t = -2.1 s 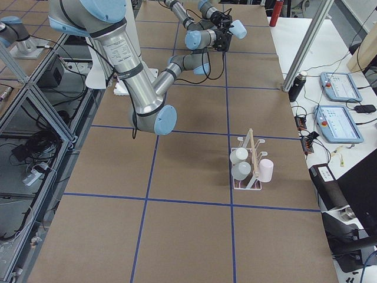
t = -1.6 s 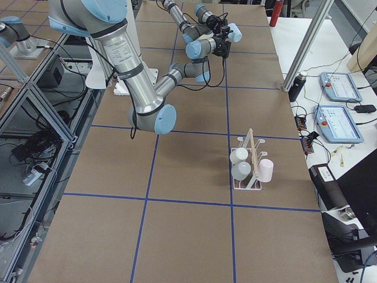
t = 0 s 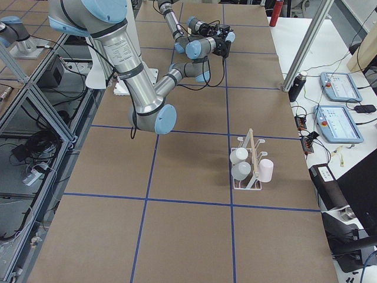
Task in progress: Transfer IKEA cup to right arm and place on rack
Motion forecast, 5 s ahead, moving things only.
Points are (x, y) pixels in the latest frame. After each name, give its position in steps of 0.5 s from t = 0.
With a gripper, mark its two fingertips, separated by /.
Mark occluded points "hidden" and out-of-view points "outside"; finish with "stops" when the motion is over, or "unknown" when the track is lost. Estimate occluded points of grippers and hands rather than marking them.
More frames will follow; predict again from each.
light blue cup: (229, 36) (228, 38) (226, 40) (226, 41) (226, 41) (226, 41) (228, 43) (235, 46) (241, 50) (248, 58) (255, 83)
robot's left gripper: (221, 40)/(221, 39) (220, 41)/(220, 41) (218, 43)/(218, 42) (217, 45)/(217, 44) (217, 45)/(218, 45) (218, 45)/(218, 45) (217, 46)/(220, 41) (214, 49)/(221, 35) (215, 49)/(222, 35) (218, 51)/(224, 37) (222, 52)/(227, 39)
robot's right gripper: (232, 30)/(229, 46) (232, 32)/(228, 47) (232, 32)/(228, 47) (231, 32)/(228, 47) (231, 32)/(228, 47) (231, 32)/(228, 47) (232, 34)/(229, 45) (233, 34)/(231, 45) (244, 36)/(241, 48) (254, 54)/(252, 66) (262, 82)/(261, 93)

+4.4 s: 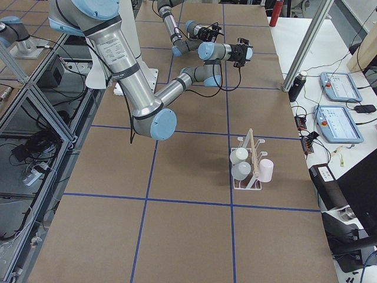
light blue cup: (246, 53) (254, 78) (261, 103) (266, 123) (269, 137) (269, 145) (267, 146) (266, 146) (269, 145) (271, 143) (275, 141)
robot's right gripper: (252, 49)/(250, 61) (259, 76)/(258, 88) (269, 100)/(269, 111) (278, 120)/(280, 131) (280, 133)/(283, 144) (275, 139)/(278, 151) (274, 141)/(277, 152) (272, 139)/(275, 150) (274, 137)/(277, 148) (278, 136)/(281, 147) (289, 139)/(292, 150)

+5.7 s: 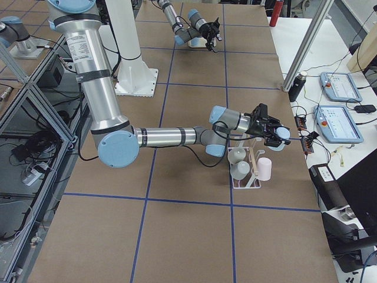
light blue cup: (280, 139) (273, 141) (268, 143) (264, 145) (264, 146) (263, 147) (263, 150) (262, 152) (261, 155) stops
robot's left gripper: (216, 52)/(220, 41) (216, 52)/(219, 41) (215, 51)/(219, 41) (215, 51)/(219, 40) (215, 51)/(219, 40) (215, 50)/(219, 40) (215, 51)/(219, 40) (215, 51)/(219, 40) (215, 51)/(219, 40) (214, 48)/(218, 37) (221, 35)/(225, 25)
robot's right gripper: (289, 131)/(290, 143) (281, 133)/(282, 144) (275, 136)/(276, 148) (272, 138)/(273, 149) (271, 137)/(272, 147) (271, 140)/(272, 151) (273, 142)/(274, 153) (274, 143)/(275, 154) (272, 141)/(273, 156) (275, 136)/(276, 153) (277, 126)/(280, 143)

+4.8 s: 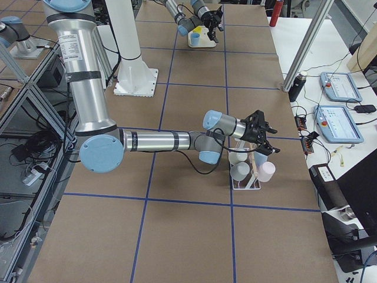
yellow cup: (197, 32) (197, 32) (197, 32) (197, 32) (197, 32) (197, 32) (197, 32) (197, 32) (204, 28) (211, 23) (221, 23)
robot's left gripper: (218, 42)/(222, 31) (221, 22)/(223, 15) (210, 15)/(210, 14) (201, 14)/(199, 17) (199, 17)/(197, 20) (197, 23)/(195, 26) (196, 26)/(195, 29) (196, 28)/(196, 30) (197, 28)/(197, 28) (207, 20)/(207, 20) (222, 18)/(223, 18)
robot's right gripper: (277, 133)/(279, 150) (272, 110)/(275, 127) (261, 94)/(262, 112) (252, 85)/(252, 104) (249, 85)/(249, 103) (249, 85)/(248, 103) (248, 85)/(248, 103) (248, 85)/(248, 103) (247, 84)/(247, 103) (247, 83)/(247, 102) (245, 80)/(244, 98)

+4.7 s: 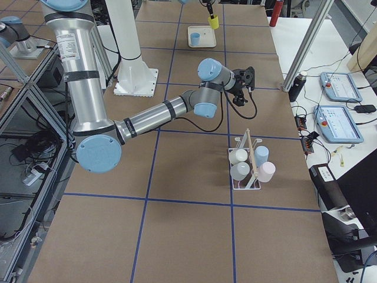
yellow cup: (214, 22) (224, 23) (235, 25) (237, 27) (236, 29) (235, 30) (235, 31) (234, 33) (232, 35) (230, 38) (229, 40)
robot's left gripper: (213, 19)/(213, 19) (227, 17)/(227, 17) (233, 23)/(233, 23) (231, 30)/(231, 30) (231, 34)/(231, 34) (232, 32)/(232, 32) (232, 34)/(232, 34) (229, 38)/(229, 37) (226, 40)/(226, 40) (223, 43)/(223, 42) (221, 45)/(221, 44)
robot's right gripper: (246, 83)/(246, 101) (245, 77)/(243, 95) (246, 63)/(243, 81) (245, 52)/(242, 71) (241, 45)/(237, 62) (237, 35)/(234, 52) (235, 30)/(232, 47) stops

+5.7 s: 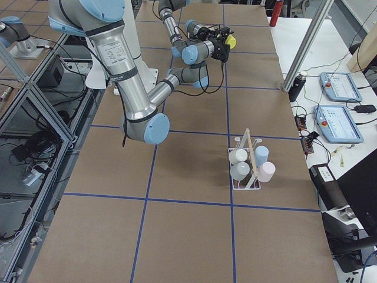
yellow cup: (229, 41) (228, 40) (231, 41) (241, 43) (247, 59) (251, 85) (249, 106) (243, 125) (241, 130) (239, 133) (239, 136)
robot's left gripper: (221, 45)/(221, 45) (221, 46)/(222, 46) (217, 51)/(224, 39) (217, 52)/(224, 36) (223, 48)/(229, 33) (225, 46)/(228, 33) (221, 35)/(223, 26) (220, 32)/(222, 24) stops
robot's right gripper: (233, 32)/(229, 49) (233, 33)/(230, 47) (234, 34)/(231, 46) (244, 34)/(241, 46) (259, 52)/(256, 65) (261, 79)/(260, 92) (254, 105)/(254, 116) (249, 119)/(250, 130) (249, 126)/(249, 136) (248, 129)/(248, 140) (245, 130)/(245, 140)

